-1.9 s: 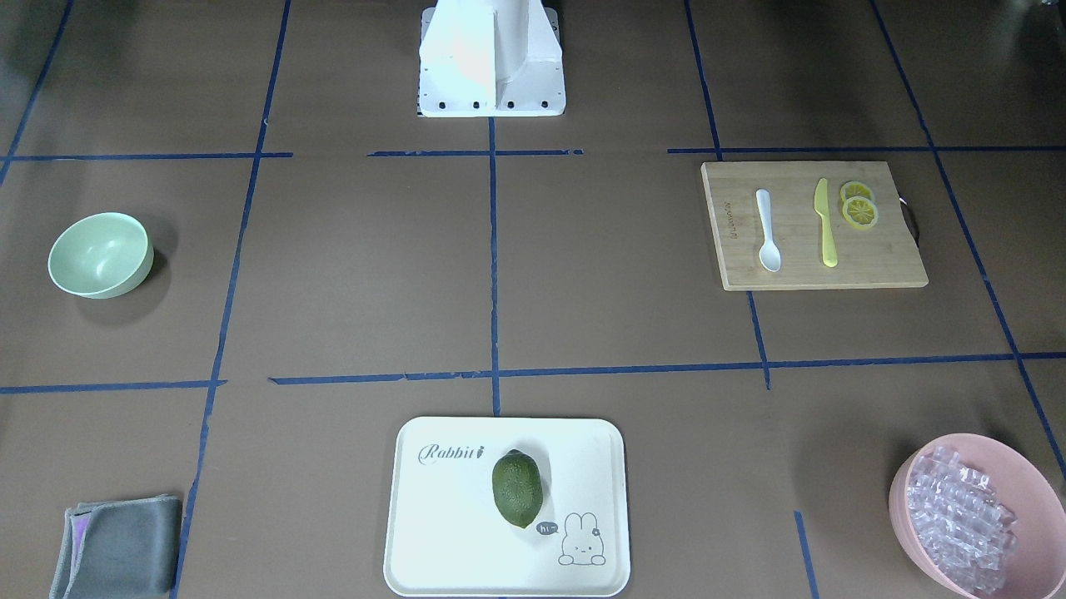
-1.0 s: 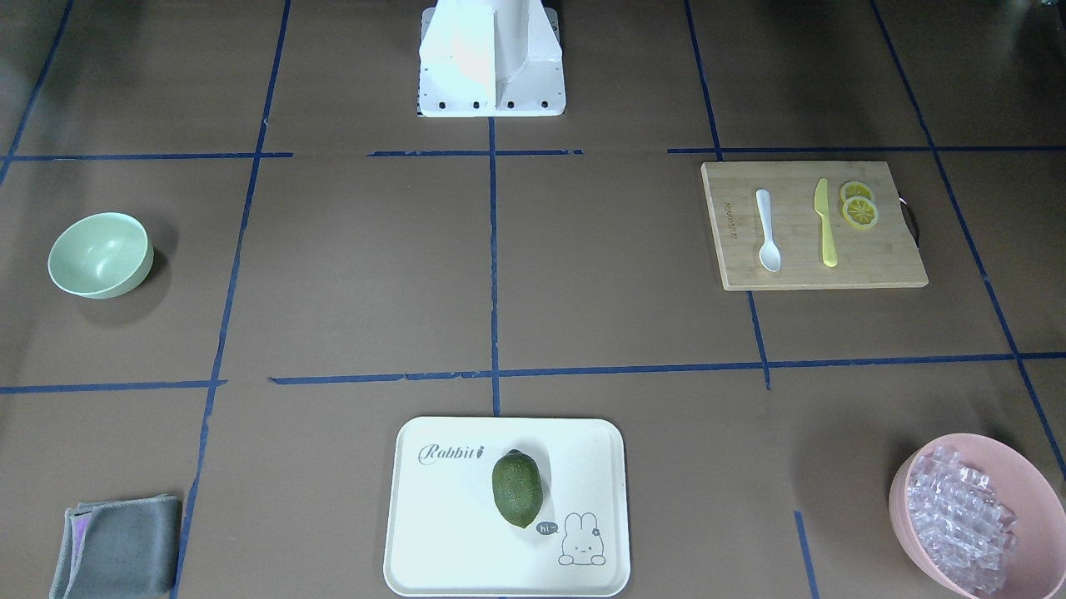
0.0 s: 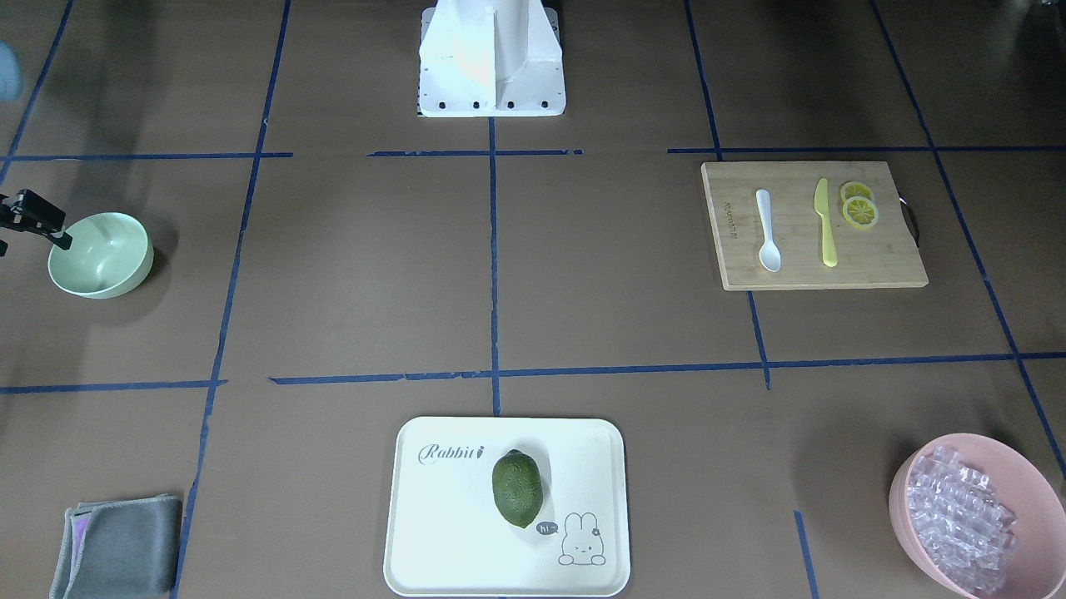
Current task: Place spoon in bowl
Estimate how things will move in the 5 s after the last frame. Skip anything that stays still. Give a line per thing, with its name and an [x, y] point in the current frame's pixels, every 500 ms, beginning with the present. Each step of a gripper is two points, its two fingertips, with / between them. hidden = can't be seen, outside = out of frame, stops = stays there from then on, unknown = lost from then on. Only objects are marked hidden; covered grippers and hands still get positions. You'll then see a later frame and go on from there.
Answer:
mint green bowl: [100, 255] [100, 255] [119, 253] [163, 256] [284, 272] [414, 263] [488, 259] [492, 261] stops
robot's right gripper: [68, 245]/[8, 252] [81, 253]/[34, 259] [70, 260]/[67, 260] [103, 262]/[101, 263] [253, 274]/[250, 274] [406, 256]/[404, 256] [457, 246]/[455, 246] [474, 249]/[454, 244] [470, 252]/[412, 241] [334, 280]/[263, 277] [97, 293]/[12, 309]

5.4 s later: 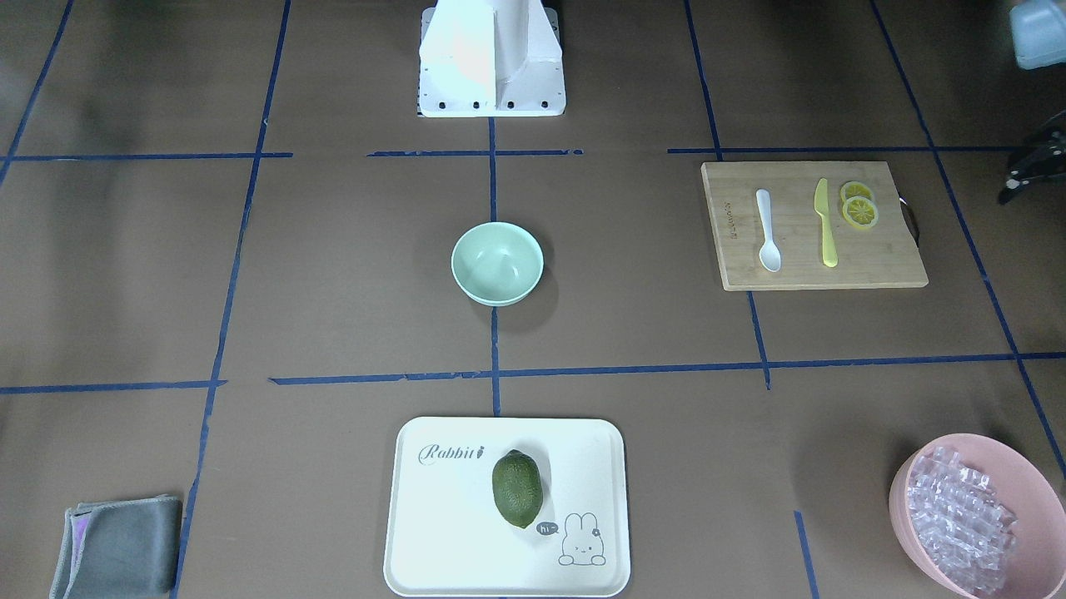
white plastic spoon: [768, 233] [768, 233] [768, 233] [768, 233] [768, 233] [769, 233] [765, 230] [750, 224] [641, 216] [544, 218] [488, 235]
robot's left gripper: outside/[1010, 202] [953, 241]/[891, 223] [856, 247]/[798, 238] [809, 243]/[755, 237] [795, 239]/[746, 233] [783, 239]/[751, 235] [769, 237]/[760, 236] [758, 229]/[749, 228] [674, 212]/[665, 211] [534, 215]/[525, 215] [487, 231]/[477, 231]

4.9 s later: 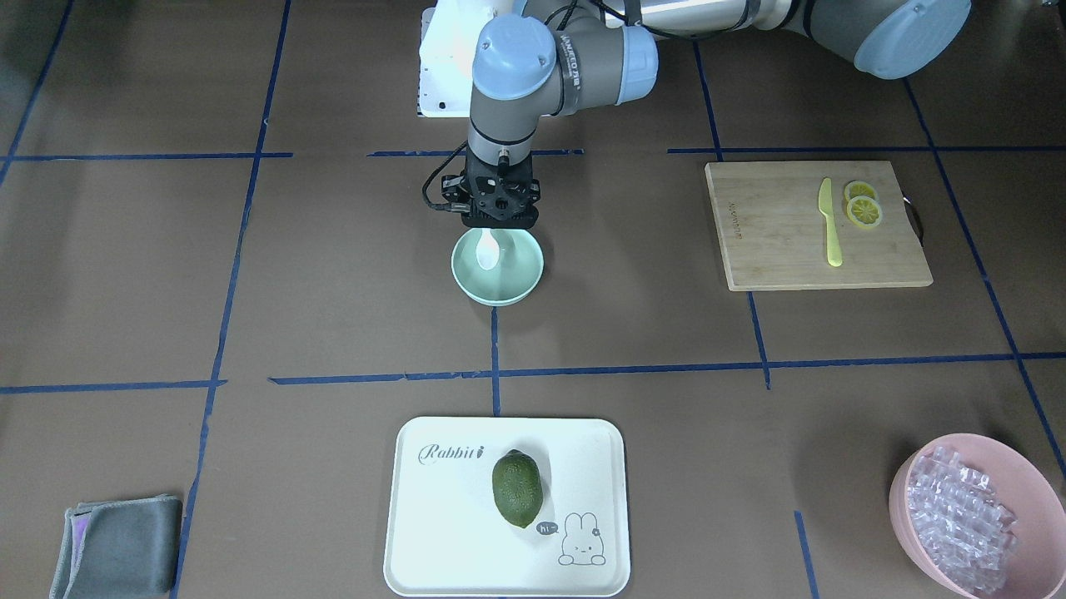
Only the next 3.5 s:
robot's left gripper: [491, 227]/[481, 227] [489, 239]/[478, 238] [513, 244]/[467, 241] [602, 255]/[538, 245] [791, 287]/[722, 273] [1009, 271]/[936, 256] outside outside

